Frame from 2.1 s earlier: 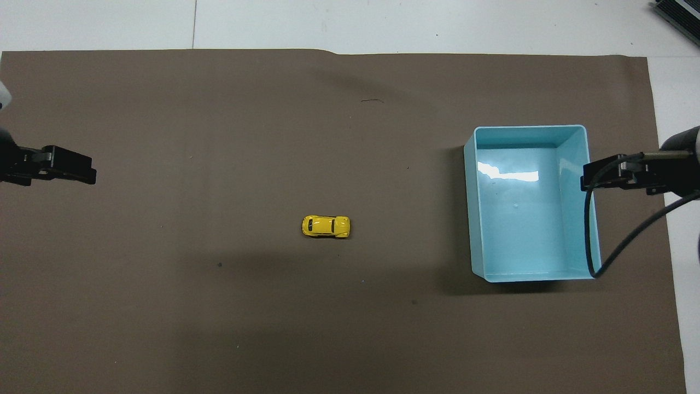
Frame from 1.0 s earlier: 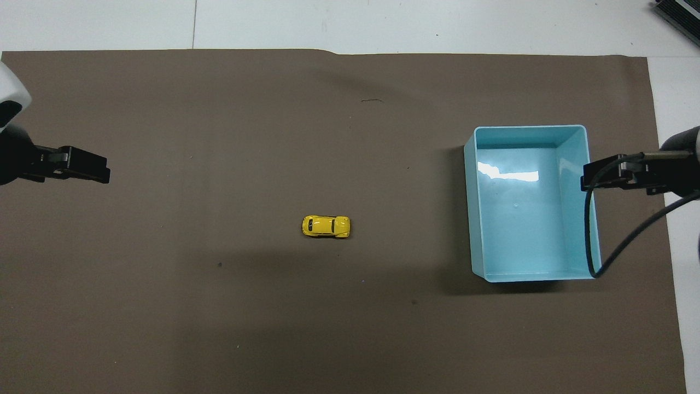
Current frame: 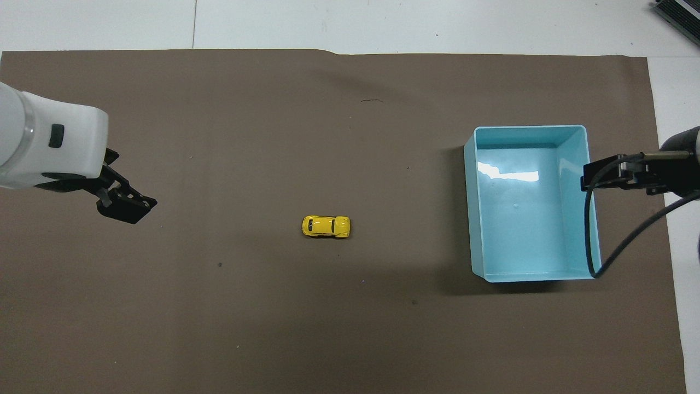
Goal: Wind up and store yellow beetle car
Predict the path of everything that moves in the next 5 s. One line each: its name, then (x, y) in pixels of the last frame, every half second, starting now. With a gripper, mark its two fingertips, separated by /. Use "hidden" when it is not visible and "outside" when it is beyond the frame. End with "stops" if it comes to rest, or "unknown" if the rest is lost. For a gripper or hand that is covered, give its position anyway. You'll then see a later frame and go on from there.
yellow beetle toy car: (326, 227) (326, 227) (326, 227) (326, 227) hidden hidden hidden hidden hidden (283, 218) (272, 216)
robot's left gripper: (147, 202)/(110, 159) (201, 214)/(182, 163) (261, 221)/(251, 174) (301, 226)/(296, 184) (319, 241)/(316, 202) (319, 238)/(319, 213) (318, 233)/(318, 215) (303, 231)/(302, 213) (290, 229)/(289, 211) (270, 225)/(269, 207) (254, 222)/(254, 205)

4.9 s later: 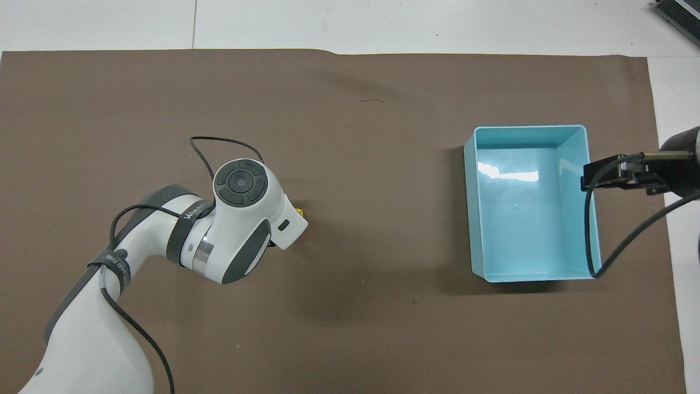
yellow beetle toy car: (280, 217) (249, 213) (232, 209) (268, 210) (327, 213) (394, 215) (445, 217) stops
robot's left gripper: (258, 223)/(258, 205) (240, 219)/(241, 202) (220, 215)/(220, 198) (212, 213)/(212, 181) (198, 198)/(177, 160) (165, 175)/(119, 156) (101, 167)/(43, 157) (75, 166)/(10, 162) (65, 169)/outside stops
robot's right gripper: (646, 188)/(586, 185) (646, 188)/(586, 185) (646, 188)/(586, 185) (646, 188)/(586, 185) (646, 188)/(586, 185) (646, 188)/(586, 185) (646, 188)/(586, 185) (646, 191)/(585, 187) (640, 201)/(579, 200) (633, 193)/(578, 214) (590, 183)/(558, 230)

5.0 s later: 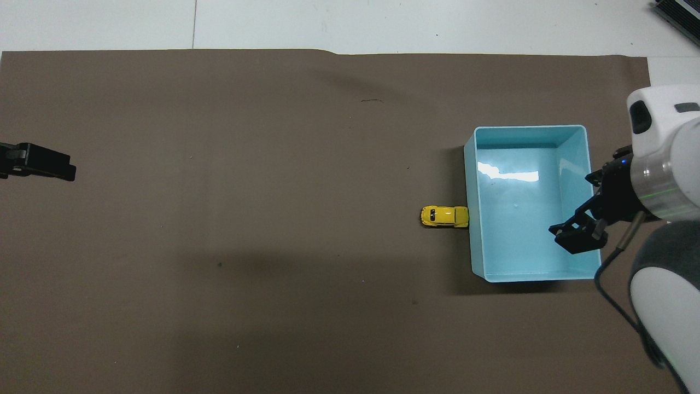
yellow beetle toy car: (445, 217) (445, 217) (445, 217) (445, 217) (444, 213) (441, 202) (460, 190) (520, 189) (528, 201) (515, 211) (511, 214)
robot's right gripper: (587, 183)/(556, 230) (477, 181)/(467, 228) (446, 179)/(444, 221) (438, 197)/(439, 234) (437, 202)/(439, 220) (436, 181)/(437, 201) (477, 178)/(478, 199) (545, 182)/(546, 202) (526, 194)/(527, 213) (505, 201)/(507, 219) (504, 205)/(506, 224)

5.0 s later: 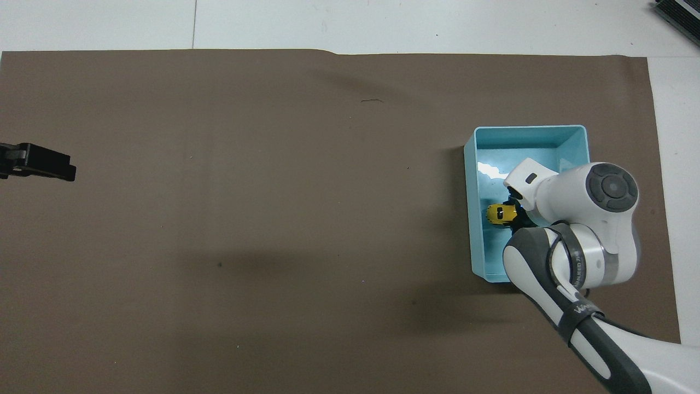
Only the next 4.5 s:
robot's right gripper: (504, 205)/(506, 223) (510, 188)/(511, 226) (537, 159)/(527, 200) (577, 152)/(546, 188) (607, 168)/(559, 189) (631, 180)/(574, 181) (637, 185)/(578, 177) (645, 183)/(586, 174) stops

